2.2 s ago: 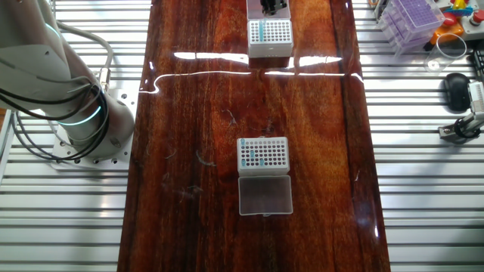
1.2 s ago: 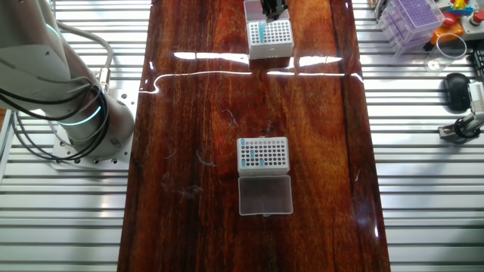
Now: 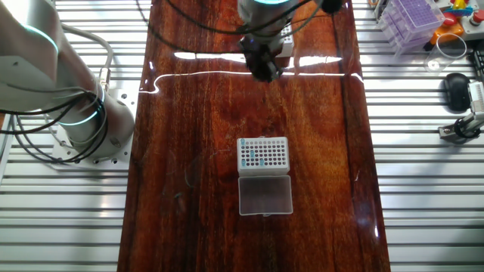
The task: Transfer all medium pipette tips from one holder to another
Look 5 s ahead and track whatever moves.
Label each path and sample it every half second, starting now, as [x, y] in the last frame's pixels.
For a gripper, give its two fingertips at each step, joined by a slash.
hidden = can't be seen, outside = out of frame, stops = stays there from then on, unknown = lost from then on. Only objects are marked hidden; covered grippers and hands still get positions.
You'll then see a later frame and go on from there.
gripper: [257, 78]/[257, 78] [251, 86]/[251, 86] [251, 86]/[251, 86] [251, 91]/[251, 91] [252, 131]/[252, 131] [249, 145]/[250, 146] [243, 141]/[251, 152] [239, 134]/[247, 147] [237, 137]/[242, 144] [239, 139]/[242, 144] [243, 137]/[245, 139]

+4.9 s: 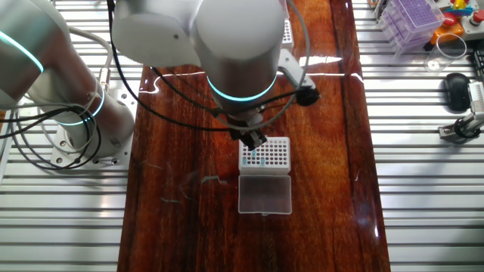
blue pipette tip: [245, 147] [251, 120] [257, 93] [262, 66] [264, 67] [265, 48] [267, 29] [268, 14] [267, 20] stops
gripper: [244, 136]/[245, 138] [252, 121]/[253, 123] [259, 88]/[260, 90] [263, 56]/[264, 58] [264, 60]/[265, 61] [265, 48]/[267, 49] [269, 15]/[270, 17] [270, 8]/[270, 10] [268, 15]/[269, 16] stops

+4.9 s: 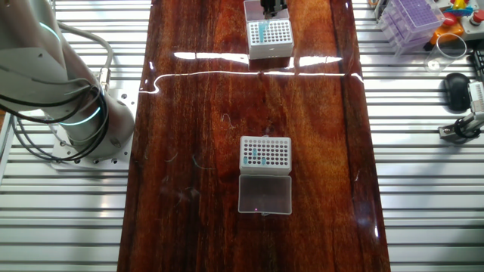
gripper: [267, 16]/[268, 18] [267, 16]/[268, 18] [266, 15]/[267, 17] [266, 16]/[267, 17] [265, 17]/[266, 19] [265, 20]/[265, 22] [264, 19]/[266, 24] [266, 28]/[267, 30] [267, 59]/[267, 59] [258, 77]/[258, 77] [259, 80]/[259, 80]

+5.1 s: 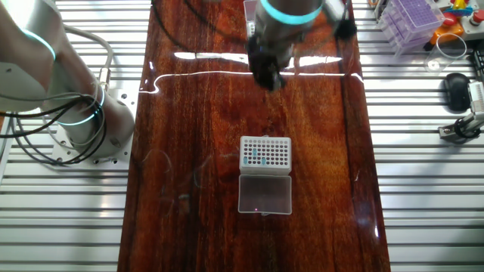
blue pipette tip: [255, 153] [255, 153] hidden hidden [255, 153] hidden hidden hidden [261, 153] [268, 132] [273, 101]
gripper: [259, 84]/[259, 84] [251, 122]/[251, 122] [240, 142]/[244, 148] [245, 143]/[249, 150] [252, 143]/[256, 150] [253, 147]/[257, 153] [254, 151]/[256, 154] [256, 152]/[257, 154] [258, 142]/[259, 143] [269, 122]/[271, 124] [276, 83]/[277, 85]

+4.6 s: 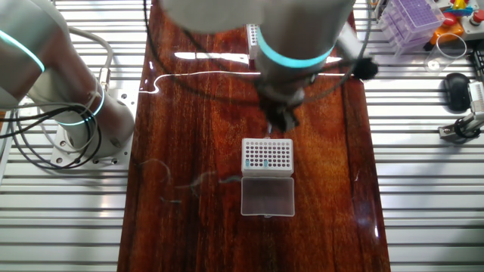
blue pipette tip: [270, 128] [274, 94] [276, 81] [275, 81] [274, 76] [275, 50] [275, 28] [272, 27] [269, 26] [266, 25] [265, 27]
gripper: [272, 117]/[273, 119] [276, 78]/[277, 79] [276, 73]/[277, 75] [277, 73]/[278, 75] [276, 67]/[278, 69] [280, 40]/[281, 42] [276, 20]/[276, 22] [273, 19]/[274, 20] [270, 19]/[271, 21] [267, 19]/[268, 20] [265, 20]/[266, 22]

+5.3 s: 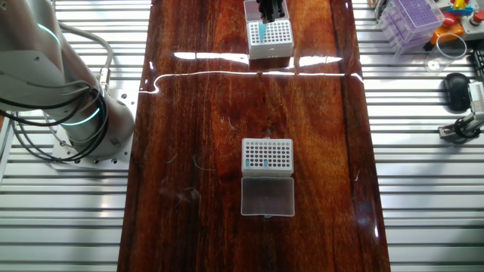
gripper: [265, 21]/[266, 22] [266, 21]/[266, 23] [267, 25]/[268, 27] [266, 22]/[269, 30] [270, 36]/[274, 45] [269, 70]/[273, 77] [263, 89]/[267, 95] [265, 102]/[269, 109] [267, 144]/[271, 151] [267, 158]/[272, 165] [267, 162]/[272, 168]

